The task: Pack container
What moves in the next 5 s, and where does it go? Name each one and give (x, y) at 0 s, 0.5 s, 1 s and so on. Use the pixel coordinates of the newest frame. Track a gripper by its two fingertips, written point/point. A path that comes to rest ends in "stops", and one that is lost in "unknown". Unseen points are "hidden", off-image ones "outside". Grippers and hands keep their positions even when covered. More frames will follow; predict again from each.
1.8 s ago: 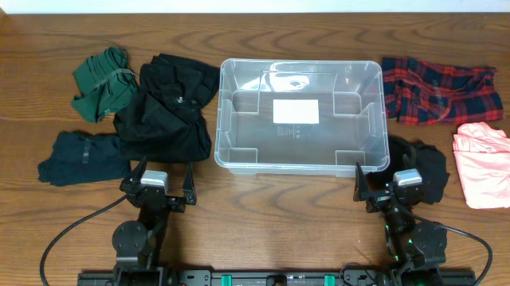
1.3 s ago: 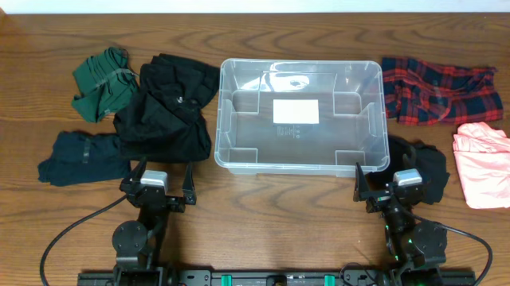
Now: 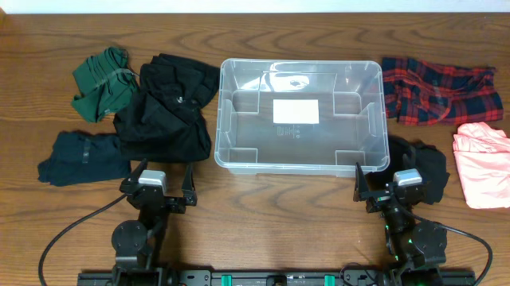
robot's left gripper: (147, 160)/(189, 166) (135, 141)/(181, 145) (107, 103)/(152, 100) (92, 88)/(134, 85) (107, 96)/(144, 99) (119, 109)/(152, 110) (121, 111)/(154, 112) (120, 106)/(153, 107) (119, 104)/(152, 106) stops

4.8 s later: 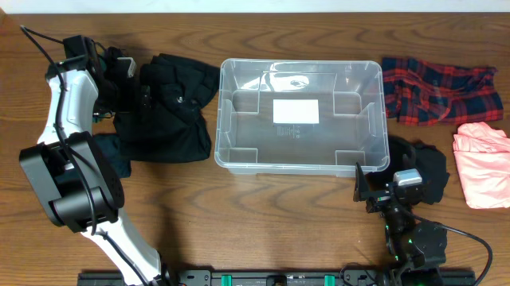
large black garment: (167, 111) (167, 111) (167, 111) (167, 111) (167, 111) (167, 111) (156, 101) (137, 77) (168, 69) (225, 83) (268, 99)
robot's left gripper: (119, 103)/(152, 105) (118, 101)/(152, 103) (119, 100)/(152, 102) (125, 107)/(157, 109) (132, 108)/(156, 109) (145, 109)/(147, 109) (137, 105)/(139, 105) (107, 74)/(110, 74) (132, 64)/(134, 64) (223, 80)/(225, 80) (255, 94)/(257, 94)

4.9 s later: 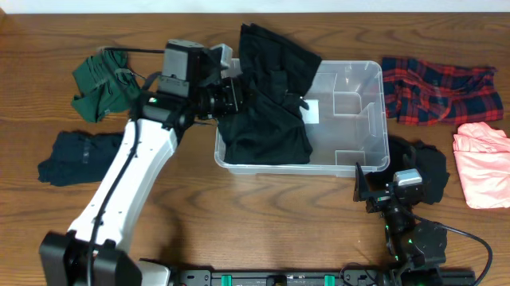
large black garment: (268, 98) (268, 101) (268, 104) (269, 107) (269, 110) (272, 107) (272, 108) (272, 113) (272, 117) stops
robot's left gripper: (252, 94)/(254, 94) (257, 95)/(258, 95) (257, 101)/(259, 101) (251, 110)/(264, 110) (247, 105)/(274, 106) (274, 85)/(275, 85) (278, 86)/(279, 86) (259, 95)/(260, 95) (257, 106)/(257, 106) (256, 101)/(257, 101) (245, 110)/(246, 110)

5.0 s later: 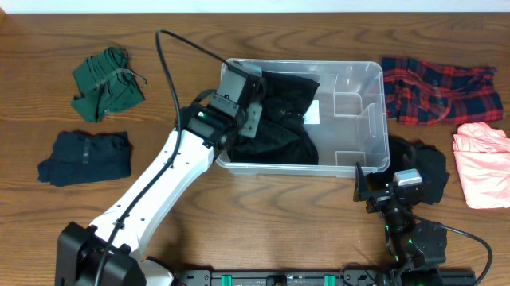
robot's left gripper: (246, 106)/(246, 106) (247, 145)/(248, 145) (251, 145)/(252, 145) (251, 154)/(252, 154) (257, 121)/(257, 121) (235, 112)/(236, 112) (161, 108)/(168, 107) (92, 128)/(127, 103) (80, 164)/(92, 125) (97, 167)/(102, 132) (106, 172)/(113, 140)

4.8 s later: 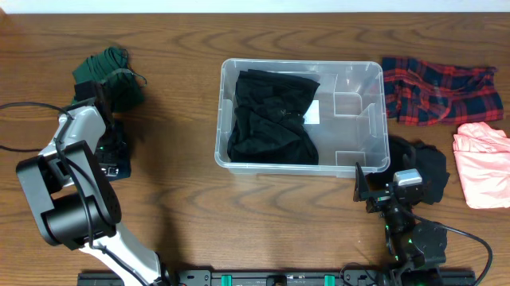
folded navy garment: (85, 158) (87, 155) (93, 152) (113, 102) (243, 88) (324, 81) (334, 86) (341, 94) (341, 110) (333, 112) (328, 114)
robot's left gripper: (106, 172)/(112, 139) (107, 163)/(113, 150) (111, 163)/(115, 158) (112, 117)/(116, 113) (232, 82)/(236, 85) (310, 85)/(314, 88) (326, 94)/(330, 96) (322, 106)/(325, 109) (321, 108)/(323, 112) (323, 98)/(324, 102) (308, 75)/(323, 110)

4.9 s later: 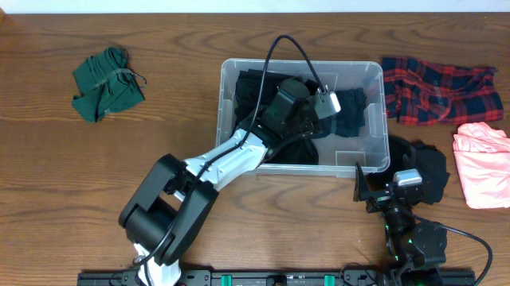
robot's left gripper: (309, 78)/(322, 113) (308, 64)/(326, 85) (307, 96)/(307, 96) (303, 104)/(304, 104) (294, 107)/(294, 107) (294, 108)/(295, 108) (305, 108)/(306, 108) (309, 105)/(310, 105) (316, 93)/(316, 93) (309, 128)/(310, 128) (313, 111)/(318, 113)

